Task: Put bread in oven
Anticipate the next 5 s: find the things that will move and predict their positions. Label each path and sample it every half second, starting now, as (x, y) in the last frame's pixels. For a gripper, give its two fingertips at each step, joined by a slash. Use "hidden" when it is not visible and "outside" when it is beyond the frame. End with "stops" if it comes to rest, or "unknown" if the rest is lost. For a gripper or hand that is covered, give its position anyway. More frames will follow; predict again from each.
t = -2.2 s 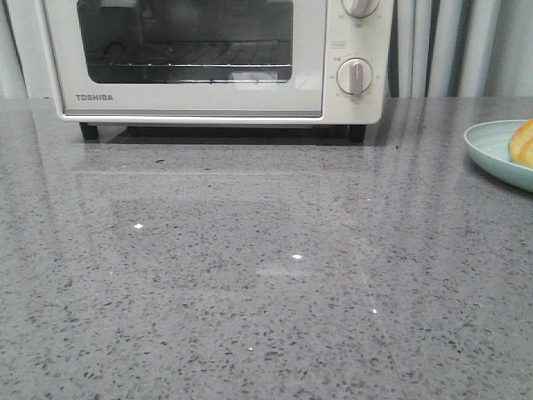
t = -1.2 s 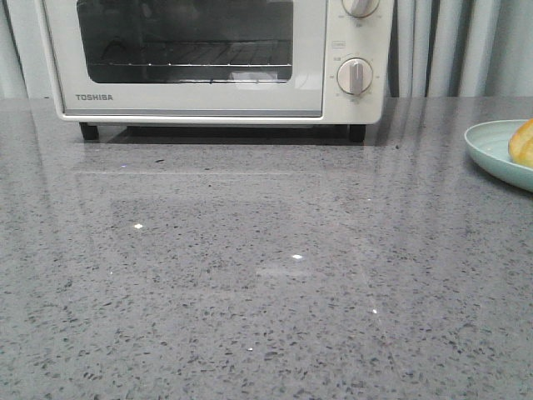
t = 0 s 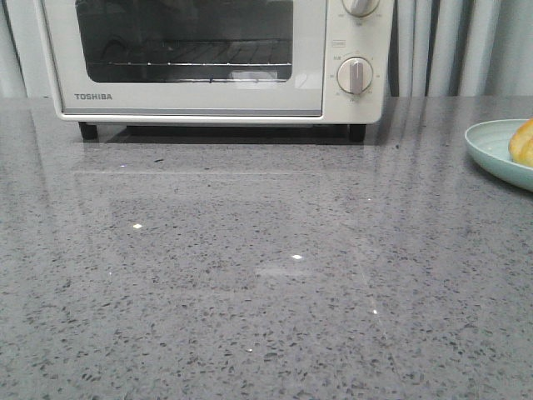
oven door with glass window: (185, 52) (185, 52) (185, 52) (185, 52) (185, 52) (183, 53) (170, 147) stops
wire oven rack: (198, 56) (198, 56) (198, 56) (198, 56) (198, 56) (198, 53) (194, 68) stops

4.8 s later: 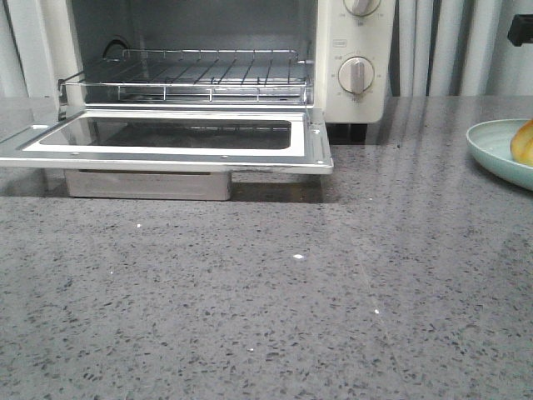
golden striped bread roll: (526, 143) (528, 143) hidden hidden hidden (217, 22) (191, 24) (196, 46) (204, 41) (210, 46) (215, 51)
right gripper: outside outside outside outside outside outside (177, 4)/(197, 2) (184, 32)/(202, 23) (194, 28)/(212, 18) outside outside

